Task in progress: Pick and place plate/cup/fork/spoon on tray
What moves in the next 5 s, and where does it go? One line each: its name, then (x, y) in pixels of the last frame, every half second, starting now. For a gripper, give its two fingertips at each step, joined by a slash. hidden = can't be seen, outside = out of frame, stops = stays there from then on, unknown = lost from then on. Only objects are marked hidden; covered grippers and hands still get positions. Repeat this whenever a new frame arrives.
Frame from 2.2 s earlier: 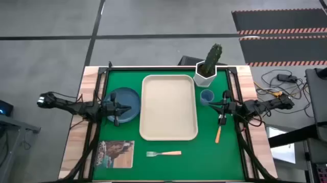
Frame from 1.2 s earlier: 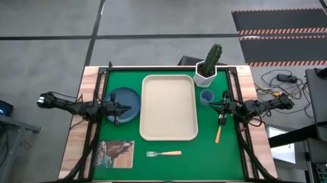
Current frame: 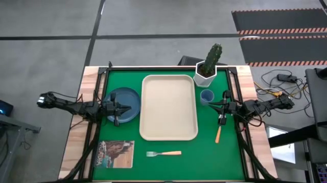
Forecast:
blue plate: (123, 105) (123, 105) (123, 105) (123, 105) (123, 105) (123, 105) (123, 105) (122, 104) (124, 100) (139, 91) (160, 102)
robot's left gripper: (131, 109)/(131, 109) (131, 108)/(131, 108) (127, 101)/(127, 101) (132, 102)/(132, 102) (149, 106)/(149, 106) (132, 122)/(132, 122) (130, 121)/(132, 123) (127, 118)/(130, 121) (129, 118)/(129, 118) (143, 106)/(143, 106) (160, 120)/(160, 120)
robot's right gripper: (209, 105)/(209, 104) (209, 105)/(209, 104) (211, 102)/(211, 102) (222, 94)/(223, 93) (227, 91)/(228, 90) (227, 92)/(227, 91) (226, 92)/(226, 91) (225, 92)/(225, 91) (225, 92)/(225, 91) (224, 93)/(224, 92) (223, 94)/(223, 93)

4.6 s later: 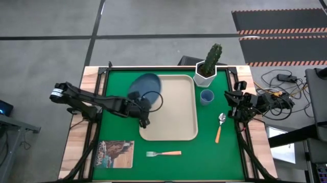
blue plate: (145, 90) (164, 105) (164, 110) (164, 115) (164, 117) stops
robot's left gripper: (148, 108)/(148, 108) (160, 123)/(160, 123) (162, 131)/(162, 132) (161, 129)/(161, 134) (157, 120)/(157, 123) (158, 120)/(158, 121) (157, 114)/(158, 115) (153, 111)/(153, 112) (146, 100)/(147, 102) (143, 97)/(143, 99) (143, 97)/(143, 98)
robot's right gripper: (224, 93)/(224, 92) (222, 94)/(223, 93) (222, 94)/(222, 94) (221, 96)/(221, 95) (219, 97)/(219, 96) (217, 99)/(217, 98) (218, 101)/(218, 100) (216, 99)/(216, 98) (207, 101)/(207, 100) (206, 106)/(207, 106) (205, 107)/(205, 107)

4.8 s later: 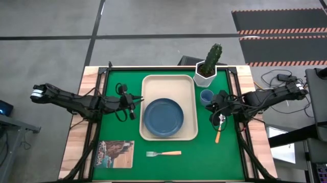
robot's left gripper: (142, 97)/(143, 99) (142, 97)/(143, 98) (143, 95)/(144, 97) (143, 95)/(144, 96) (143, 95)/(144, 96) (143, 95)/(144, 96) (143, 95)/(144, 96) (142, 91)/(143, 93) (138, 89)/(139, 91) stops
robot's right gripper: (205, 108)/(205, 107) (205, 105)/(205, 105) (202, 106)/(203, 104) (201, 101)/(203, 95) (199, 101)/(201, 96) (199, 102)/(200, 100) (199, 100)/(199, 100) (180, 97)/(180, 97) (167, 84)/(167, 84) (160, 83)/(160, 83) (156, 85)/(156, 84)

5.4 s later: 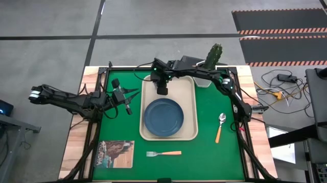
robot's right gripper: (156, 83)/(157, 80) (168, 82)/(168, 81) (164, 81)/(164, 81) (160, 79)/(160, 79) (157, 78)/(157, 78) (166, 76)/(166, 76) (186, 110)/(186, 110) (212, 126)/(212, 126) (213, 130)/(218, 128) (213, 131)/(215, 131) (215, 129)/(215, 129)

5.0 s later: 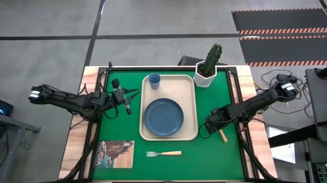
spoon with orange handle: (219, 128) (210, 120) (193, 104) (181, 94) (175, 87) (177, 84) (177, 83) stops
robot's right gripper: (215, 129)/(215, 129) (207, 121)/(207, 121) (190, 104)/(190, 104) (174, 92)/(174, 92) (172, 86)/(172, 85) (175, 83)/(175, 83) (174, 83)/(173, 81) (176, 86)/(176, 83) (171, 90)/(171, 89) (179, 83)/(179, 83) (180, 85)/(180, 85)

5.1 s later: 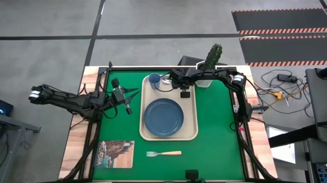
robot's right gripper: (180, 84)/(180, 84) (180, 82)/(180, 82) (174, 100)/(174, 100) (169, 142)/(169, 142) (164, 159)/(164, 159) (165, 158)/(165, 158) (165, 159)/(165, 154) (164, 159)/(164, 154) (163, 157)/(162, 153) (163, 156)/(163, 155) (167, 152)/(166, 151)

